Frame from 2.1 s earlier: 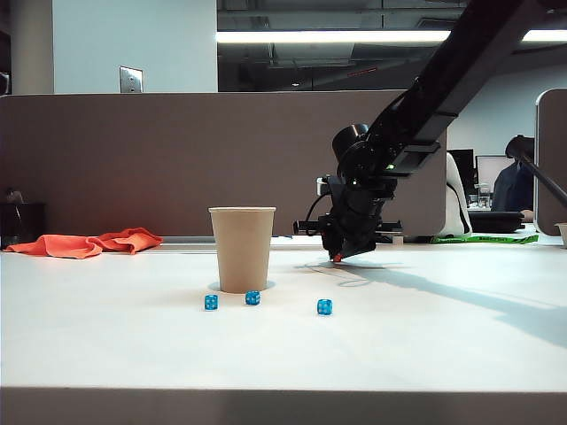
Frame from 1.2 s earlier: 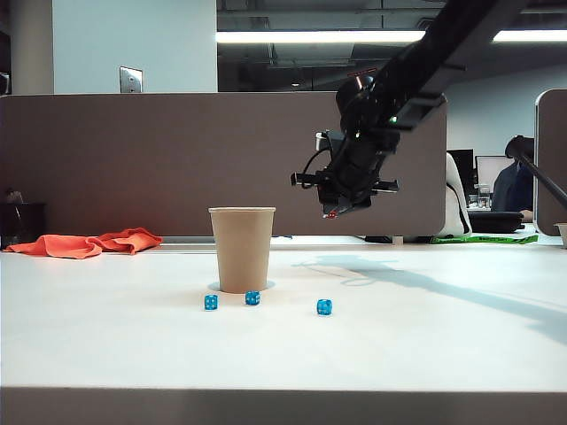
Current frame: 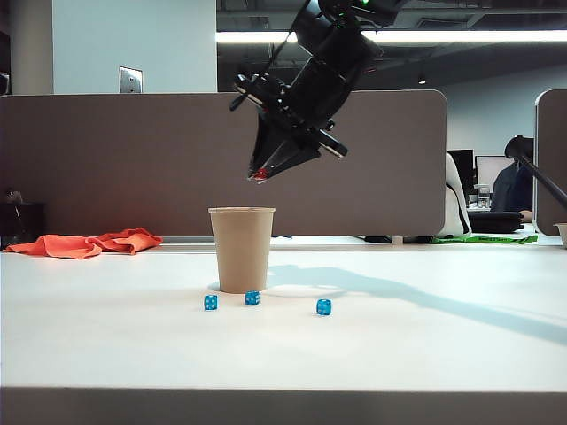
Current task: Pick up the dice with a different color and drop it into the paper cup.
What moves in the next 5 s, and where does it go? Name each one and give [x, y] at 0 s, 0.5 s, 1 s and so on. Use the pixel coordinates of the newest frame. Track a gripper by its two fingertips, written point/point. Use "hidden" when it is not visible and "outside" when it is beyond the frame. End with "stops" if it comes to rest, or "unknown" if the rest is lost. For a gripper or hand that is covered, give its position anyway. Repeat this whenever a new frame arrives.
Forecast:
red die: [260, 174] [252, 183] [262, 193] hidden hidden hidden hidden hidden hidden hidden hidden
robot's left gripper: [3, 87]/[3, 87] [3, 87]/[3, 87] [3, 87]/[3, 87] [3, 87]/[3, 87] [2, 87]/[2, 87] outside outside outside outside outside outside
robot's right gripper: [248, 173]/[256, 178] [243, 185]/[252, 189] [244, 185]/[260, 192] [243, 183]/[258, 189] [253, 171]/[255, 172] [290, 89]/[292, 89] [327, 132]/[330, 133] [484, 78]/[487, 78] outside outside outside

